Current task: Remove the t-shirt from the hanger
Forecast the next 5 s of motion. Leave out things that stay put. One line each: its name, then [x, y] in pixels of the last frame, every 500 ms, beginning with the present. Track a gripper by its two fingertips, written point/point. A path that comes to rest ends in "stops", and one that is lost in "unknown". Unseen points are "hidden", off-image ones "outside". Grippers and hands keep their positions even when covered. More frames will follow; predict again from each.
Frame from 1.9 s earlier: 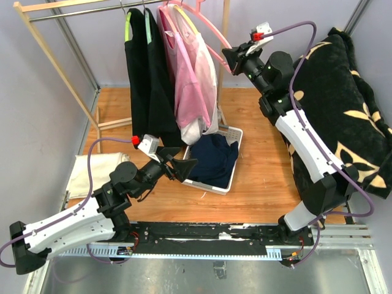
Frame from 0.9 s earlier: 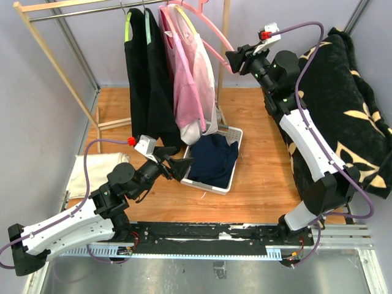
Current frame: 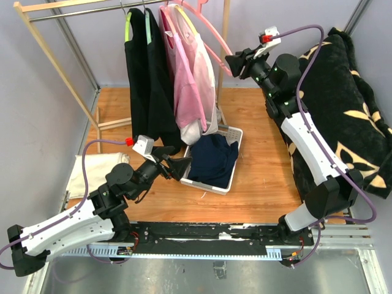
pink plastic hanger: [201, 29] [202, 29] [211, 17] [212, 23] [214, 27] [214, 25] stops
robot's right gripper: [227, 56]/[235, 53] [229, 59]/[230, 59] [237, 48]/[238, 47] [237, 54]/[239, 53] [234, 60]/[247, 56] [242, 54]/[259, 48] [216, 50]/[231, 42] [197, 52]/[209, 45] [194, 47]/[202, 42] [195, 45]/[201, 42] [199, 44]/[206, 41]

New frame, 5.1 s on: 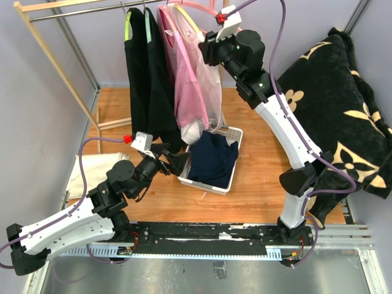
yellow hanger: [187, 30] [188, 30] [187, 30] [187, 29] [189, 28] [191, 24] [202, 29] [219, 53] [234, 67] [238, 75] [239, 75]
white t-shirt: [198, 76] [200, 75] [199, 75] [198, 75] [201, 74] [202, 73] [209, 76] [222, 96] [233, 111] [235, 118] [236, 118]
robot's left gripper: [169, 144]/[189, 151] [169, 144]/[189, 151] [169, 144]/[189, 151] [169, 144]/[189, 151] [170, 144]/[190, 151] [172, 143]/[192, 150] [174, 130]/[195, 138] [184, 105]/[207, 114] [207, 68]/[229, 76] [216, 62]/[230, 68] [232, 65]/[232, 66]
robot's right gripper: [199, 44]/[207, 41] [200, 42]/[205, 40] [200, 42]/[204, 40] [200, 44]/[203, 43] [201, 39]/[204, 38] [202, 34]/[205, 33] [215, 44]/[219, 43] [236, 75]/[239, 73] [258, 97]/[262, 95] [263, 107]/[266, 105] [262, 107]/[265, 105]

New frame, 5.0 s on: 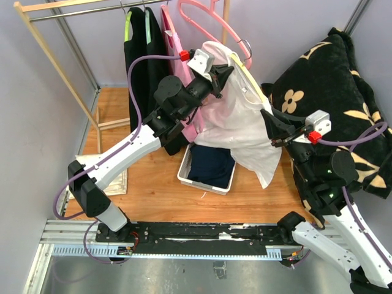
yellow hanger: [239, 75] [233, 76] [232, 76] [232, 78] [230, 75] [227, 65] [225, 61] [225, 62] [224, 62] [223, 63] [222, 67]
white t-shirt: [236, 118] [230, 117] [231, 118] [232, 120] [233, 117] [232, 109] [232, 105] [230, 105] [227, 105] [229, 107] [229, 113]
robot's left gripper: [233, 66]/[233, 66] [228, 77]/[239, 91] [218, 56]/[237, 76] [233, 55]/[242, 64] [239, 60]/[240, 61] [232, 40]/[232, 41] [231, 36]/[231, 36] [220, 28]/[221, 29] [220, 32]/[221, 33] [215, 37]/[216, 37] [219, 43]/[220, 44]
robot's right gripper: [262, 107]/[265, 105] [255, 104]/[259, 103] [255, 106]/[258, 104] [253, 109]/[256, 107] [251, 111]/[260, 106] [260, 121]/[279, 111] [268, 125]/[269, 125] [271, 131]/[271, 131] [263, 140]/[264, 140] [258, 141]/[274, 135] [260, 139]/[276, 131]

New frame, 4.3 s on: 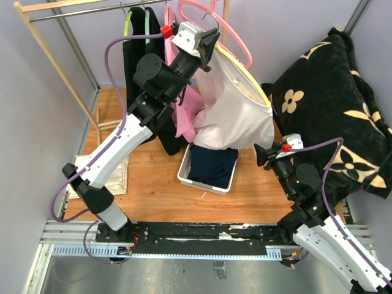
yellow hanger: [223, 61] [222, 65] [222, 70] [223, 72] [224, 72] [224, 70] [222, 75] [223, 87] [231, 104] [234, 107] [237, 110]
white t-shirt: [229, 104] [229, 110] [230, 116] [228, 118] [226, 116] [222, 115] [218, 116] [217, 120] [217, 123] stops
robot's left gripper: [217, 30]/[218, 31] [218, 43]/[219, 43] [220, 44]/[220, 44] [219, 41]/[220, 41] [219, 40]/[220, 41] [220, 40]/[221, 40] [215, 42]/[216, 43] [223, 59]/[224, 60] [238, 77]/[238, 77] [244, 82]/[244, 83] [247, 85]/[248, 85]
robot's right gripper: [255, 143]/[267, 140] [265, 140]/[282, 131] [260, 136]/[269, 131] [266, 135]/[266, 135] [265, 136]/[265, 136] [263, 140]/[264, 140] [264, 136]/[280, 130] [281, 127]/[301, 119] [259, 123]/[277, 113] [253, 123]/[266, 115] [252, 122]/[262, 117]

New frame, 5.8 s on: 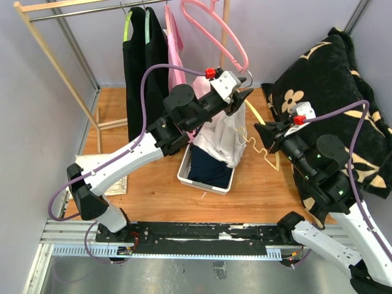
yellow hanger: [241, 111] [242, 112] [245, 115] [251, 115] [259, 115] [265, 114] [265, 108] [252, 86] [221, 49] [206, 35] [200, 28]
white t-shirt: [219, 125] [220, 125] [221, 124] [222, 122] [223, 119] [224, 118] [221, 125] [221, 131] [218, 141] stops
robot's left gripper: [246, 79]/[253, 89] [227, 78]/[244, 96] [227, 91]/[244, 107] [234, 98]/[235, 98] [225, 77]/[226, 78] [216, 59]/[217, 59] [215, 76]/[215, 77] [210, 88]/[210, 88] [203, 116]/[204, 116] [198, 122]/[199, 122] [196, 123]/[197, 124]
robot's right gripper: [255, 122]/[258, 121] [258, 124]/[261, 122] [261, 127]/[264, 126] [262, 128]/[265, 127] [268, 130]/[270, 128] [286, 139]/[289, 137] [291, 135]/[294, 133] [269, 104]/[272, 102] [235, 60]/[238, 58] [217, 49]/[220, 47] [209, 41]/[212, 40]

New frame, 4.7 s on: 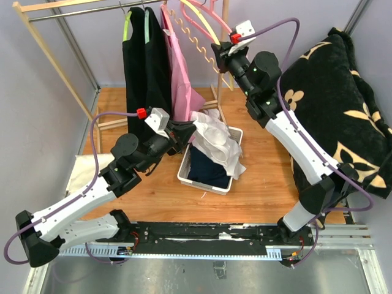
yellow hanger: [202, 30] [198, 26] [196, 23] [196, 19] [196, 19] [197, 24] [196, 27] stops
white t-shirt: [216, 142] [217, 142] [217, 142] [216, 142] [216, 142] [218, 140] [219, 124] [223, 102] [221, 108] [215, 128] [212, 145]
robot's left gripper: [198, 123]/[198, 123] [196, 124]/[196, 124] [196, 124]/[196, 124] [196, 124]/[196, 124] [196, 124]/[196, 124] [205, 112]/[205, 113] [221, 77]/[221, 77] [235, 33]/[236, 33] [229, 51]/[230, 51] [214, 79]/[214, 79] [219, 106]/[220, 106]
robot's right gripper: [213, 43]/[215, 42] [208, 41]/[211, 40] [205, 35]/[208, 34] [205, 31]/[207, 30] [203, 34]/[206, 33] [205, 44]/[221, 37] [256, 55]/[279, 48] [278, 88]/[302, 82] [276, 94]/[299, 89] [273, 98]/[296, 93] [273, 101]/[295, 96]

